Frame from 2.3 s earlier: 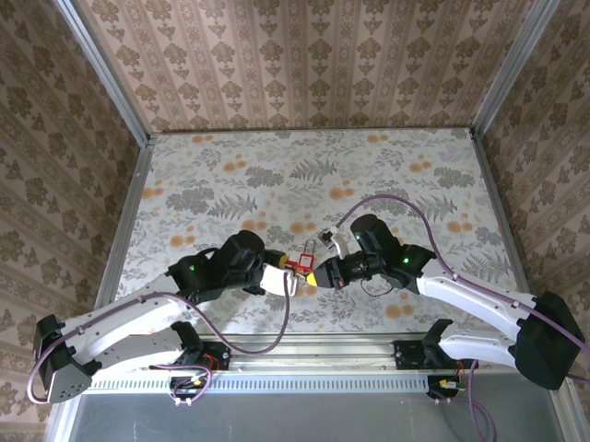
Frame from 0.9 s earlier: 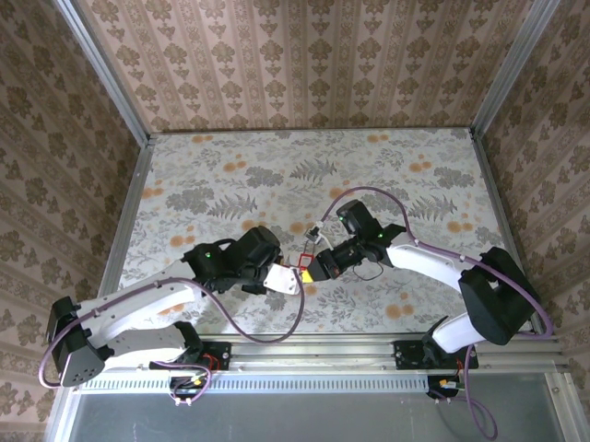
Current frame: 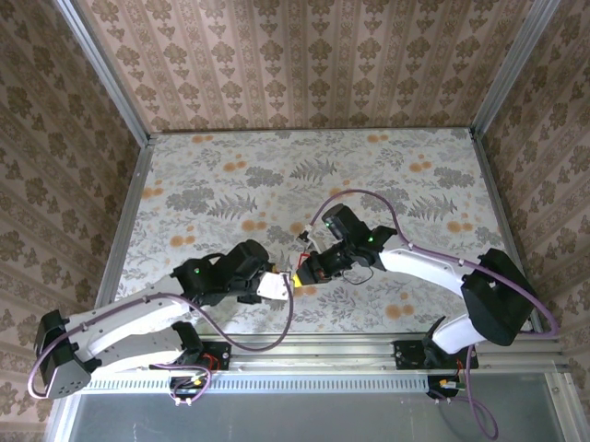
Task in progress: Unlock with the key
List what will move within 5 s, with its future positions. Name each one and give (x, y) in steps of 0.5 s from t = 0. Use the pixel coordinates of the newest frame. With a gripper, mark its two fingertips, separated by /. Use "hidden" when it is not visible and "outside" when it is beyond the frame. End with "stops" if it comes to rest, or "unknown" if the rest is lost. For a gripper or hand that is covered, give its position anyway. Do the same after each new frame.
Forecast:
red padlock: (277, 273) (275, 271) hidden hidden hidden (265, 278) (267, 277) (278, 274) hidden hidden hidden
small metal key: (291, 277) (289, 273) (297, 281) (300, 277) (292, 274) (286, 272) (287, 271) (296, 268) (297, 266) hidden hidden
robot's left gripper: (275, 274)/(274, 286) (274, 270)/(274, 282) (284, 279)/(284, 291) (286, 276)/(287, 288) (286, 273)/(289, 284) (309, 243)/(309, 243) (274, 210)/(289, 239) (267, 237)/(278, 271) (284, 246)/(289, 283) (286, 246)/(291, 272) (287, 256)/(290, 271)
robot's right gripper: (293, 284)/(294, 284) (290, 279)/(291, 279) (301, 285)/(301, 285) (302, 280)/(302, 280) (301, 275)/(301, 274) (289, 272)/(289, 272) (291, 269)/(291, 269) (300, 267)/(300, 267) (299, 266)/(299, 266) (298, 265)/(298, 264) (296, 262)/(296, 262)

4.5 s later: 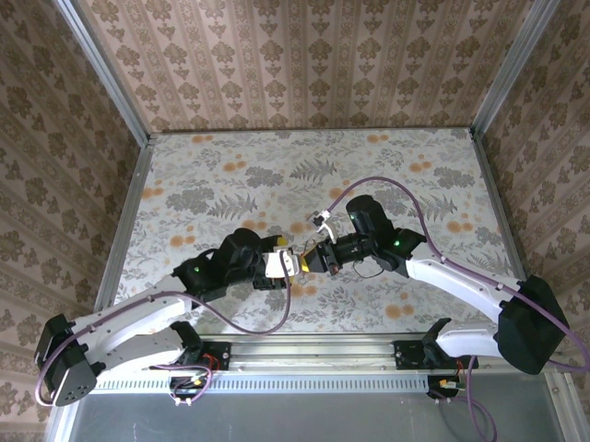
small metal key: hidden hidden hidden hidden hidden hidden hidden hidden (313, 242) (309, 235) (313, 227)
robot's left gripper: (286, 245)/(291, 272) (287, 256)/(290, 271) (291, 258)/(295, 272) (290, 256)/(295, 269) (296, 260)/(300, 273) (304, 241)/(310, 253) (300, 226)/(307, 238) (304, 230)/(310, 243) (303, 233)/(308, 245) (302, 236)/(306, 249) (307, 242)/(310, 255)
robot's right gripper: (298, 265)/(298, 265) (296, 262)/(296, 262) (299, 258)/(299, 258) (298, 251)/(299, 251) (301, 253)/(302, 253) (300, 237)/(303, 236) (286, 232)/(293, 230) (293, 238)/(300, 237) (316, 244)/(328, 241) (312, 236)/(321, 234) (314, 228)/(319, 229)

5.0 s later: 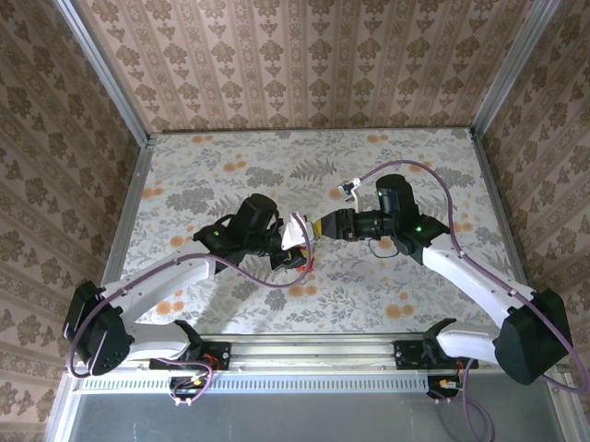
red padlock: hidden hidden hidden hidden (295, 266) (294, 271) (297, 267) (303, 260) (304, 257) (306, 254) (307, 251)
robot's left gripper: (307, 241)/(310, 255) (306, 241)/(309, 255) (306, 250)/(308, 263) (301, 270)/(302, 284) (300, 273)/(302, 286) (294, 280)/(295, 294) (302, 287)/(302, 300) (318, 267)/(317, 280) (316, 261)/(316, 275) (313, 254)/(314, 268) (312, 250)/(313, 264)
robot's right gripper: (314, 228)/(319, 229) (316, 234)/(316, 234) (315, 239)/(315, 239) (313, 256)/(314, 256) (308, 256)/(308, 256) (302, 267)/(302, 267) (304, 271)/(304, 270) (306, 248)/(306, 248) (307, 244)/(309, 243) (321, 243)/(328, 243) (324, 247)/(331, 249)

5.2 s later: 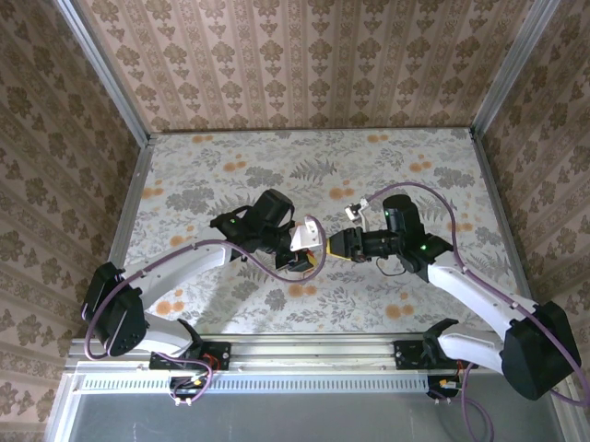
red padlock: (307, 250) (307, 249) (301, 248) (300, 262) (300, 280) (300, 295) stops
small metal key: hidden hidden (319, 248) (322, 249) (325, 250) (328, 252) (334, 258) (340, 265) (343, 269) stops
robot's left gripper: (313, 249)/(314, 262) (316, 253)/(317, 266) (314, 232)/(318, 261) (274, 196)/(296, 226) (247, 234)/(268, 227) (255, 247)/(284, 244) (291, 252)/(306, 279) (302, 249)/(299, 279) (307, 273)/(295, 301) (307, 281)/(296, 303) (302, 282)/(294, 301)
robot's right gripper: (322, 248)/(327, 251) (321, 245)/(321, 246) (321, 247)/(322, 247) (321, 240)/(321, 240) (316, 230)/(317, 231) (333, 253)/(334, 253) (344, 259)/(345, 259) (346, 264)/(347, 264) (347, 265)/(347, 265) stops

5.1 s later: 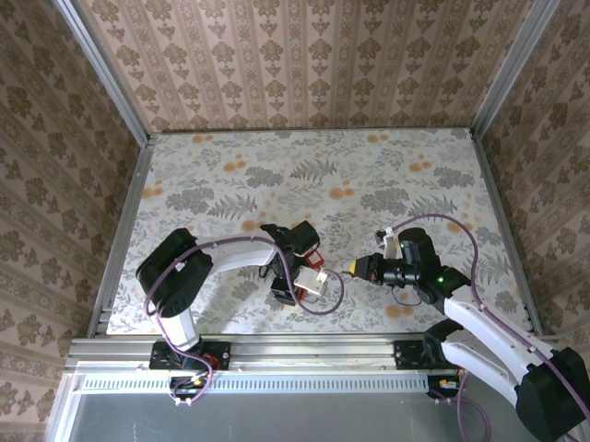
red padlock: (301, 294) (302, 289) (285, 250) (256, 190) (243, 176) (240, 192) (236, 208) (235, 215) (234, 216) stops
small metal key: (347, 272) (347, 270) (331, 249) (305, 213) (286, 203) (271, 209) (257, 215) (251, 219) (250, 222) (248, 224) (246, 225)
robot's left gripper: (301, 282)/(294, 301) (300, 286)/(299, 293) (295, 255)/(297, 265) (253, 174)/(254, 173) (249, 191)/(246, 183) (243, 216)/(242, 207) (239, 218)/(237, 208) (237, 218)/(236, 208) (237, 219)/(235, 210) (235, 221)/(234, 212) (233, 224)/(232, 214)
robot's right gripper: (351, 267)/(351, 268) (352, 266)/(352, 267) (345, 254)/(346, 255) (308, 212)/(308, 212) (282, 196)/(282, 195) (263, 207)/(264, 206) (257, 214)/(258, 213) (256, 218)/(256, 218) (254, 221)/(255, 220) (253, 225)/(254, 224) (253, 226)/(254, 225)

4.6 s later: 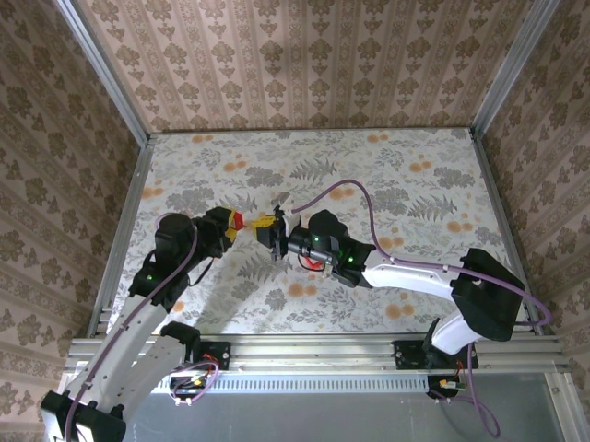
robot's left gripper: (234, 222)/(233, 213) (233, 224)/(232, 214) (233, 224)/(232, 214) (232, 224)/(231, 214) (232, 225)/(232, 215) (232, 227)/(232, 218) (234, 227)/(233, 217) (236, 229)/(236, 219) (237, 223)/(237, 214) (234, 219)/(234, 209) (245, 221)/(246, 212)

